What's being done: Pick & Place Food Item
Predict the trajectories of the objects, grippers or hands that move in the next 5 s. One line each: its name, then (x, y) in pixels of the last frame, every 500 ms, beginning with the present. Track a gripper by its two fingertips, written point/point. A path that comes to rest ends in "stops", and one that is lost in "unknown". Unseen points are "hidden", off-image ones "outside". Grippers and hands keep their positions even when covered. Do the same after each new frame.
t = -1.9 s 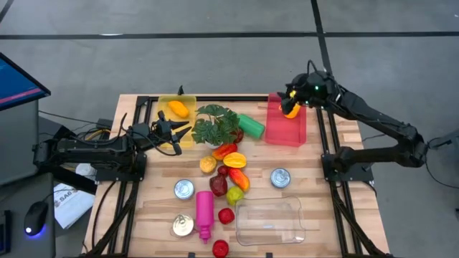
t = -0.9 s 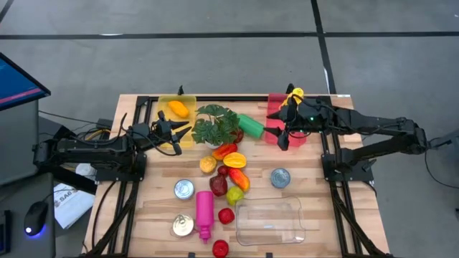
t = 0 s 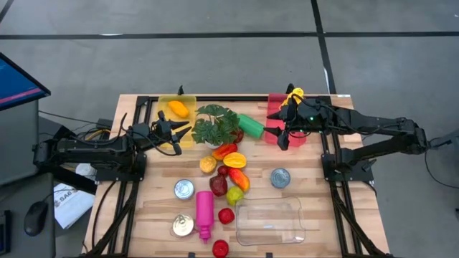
robot's right gripper: (264, 129)/(267, 118) (265, 130)/(268, 120) (268, 135)/(273, 128) stops

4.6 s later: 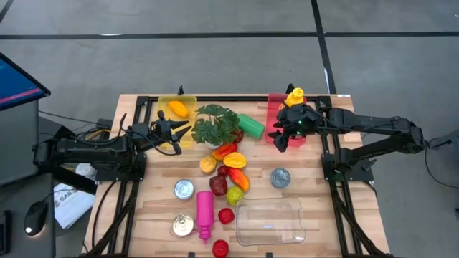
robot's right gripper: (268, 134)/(273, 126) (267, 135)/(273, 125) (265, 137)/(274, 123) (266, 139)/(274, 124) (265, 138)/(274, 125) (265, 141)/(274, 128) (268, 151)/(278, 140) (258, 144)/(266, 135) (255, 141)/(263, 133) (262, 144)/(272, 136) (266, 143)/(277, 135)

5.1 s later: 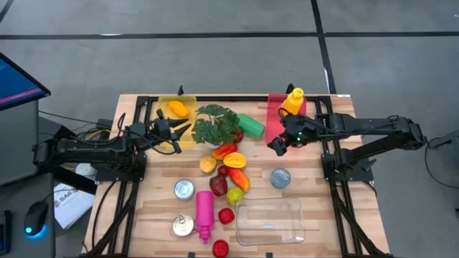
robot's right gripper: (268, 146)/(279, 137) (267, 157)/(280, 147) (263, 165)/(275, 156) (245, 165)/(253, 155) (237, 164)/(239, 149) (236, 167)/(236, 153) (236, 162)/(236, 149) (234, 165)/(235, 153) stops

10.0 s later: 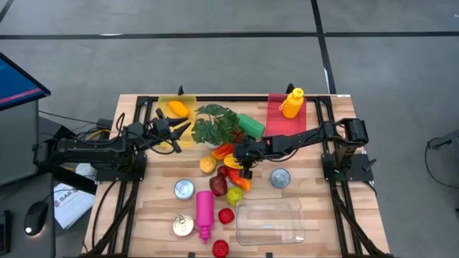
yellow star fruit: (235, 161) (240, 163) (240, 147) (239, 131) (233, 119) (215, 125) (209, 125) (202, 127) (196, 128) stops
robot's left gripper: (189, 119)/(191, 122) (189, 118)/(191, 122) (188, 117)/(190, 121) (188, 117)/(190, 121) (188, 117)/(190, 121) (190, 120)/(191, 124) (192, 126)/(194, 136) (191, 125)/(193, 137) (191, 125)/(193, 137) (193, 127)/(194, 135) (195, 128)/(195, 132)
robot's right gripper: (236, 161)/(236, 160) (242, 161)/(242, 161) (233, 147)/(233, 146) (241, 131)/(241, 131) (236, 121)/(236, 120) (220, 127)/(220, 126) (215, 124)/(216, 123) (209, 129)/(209, 128) (202, 129)/(202, 128) stops

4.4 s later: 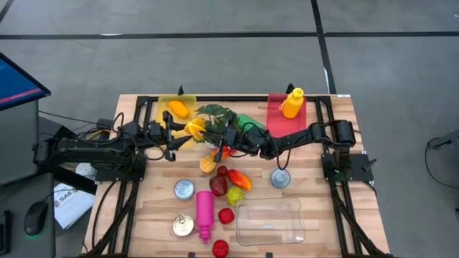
yellow star fruit: (196, 128) (196, 128) (196, 127) (196, 127) (196, 127) (196, 127) (196, 127) (197, 125) (197, 123) (196, 118) (182, 108)
robot's left gripper: (192, 126)/(193, 135) (196, 128)/(196, 132) (194, 128)/(194, 131) (194, 129)/(194, 131) (194, 130)/(194, 130) (194, 130)/(194, 130) (194, 130)/(194, 130) (194, 127)/(195, 128) (194, 125)/(194, 125) (192, 119)/(192, 120) (173, 106)/(174, 107)
robot's right gripper: (201, 130)/(202, 129) (202, 129)/(202, 128) (201, 129)/(202, 129) (201, 129)/(202, 128) (201, 130)/(202, 128) (201, 131)/(202, 127) (200, 134)/(206, 120) (210, 137)/(216, 122) (232, 148)/(234, 134) (235, 148)/(236, 147) (236, 148)/(236, 147)

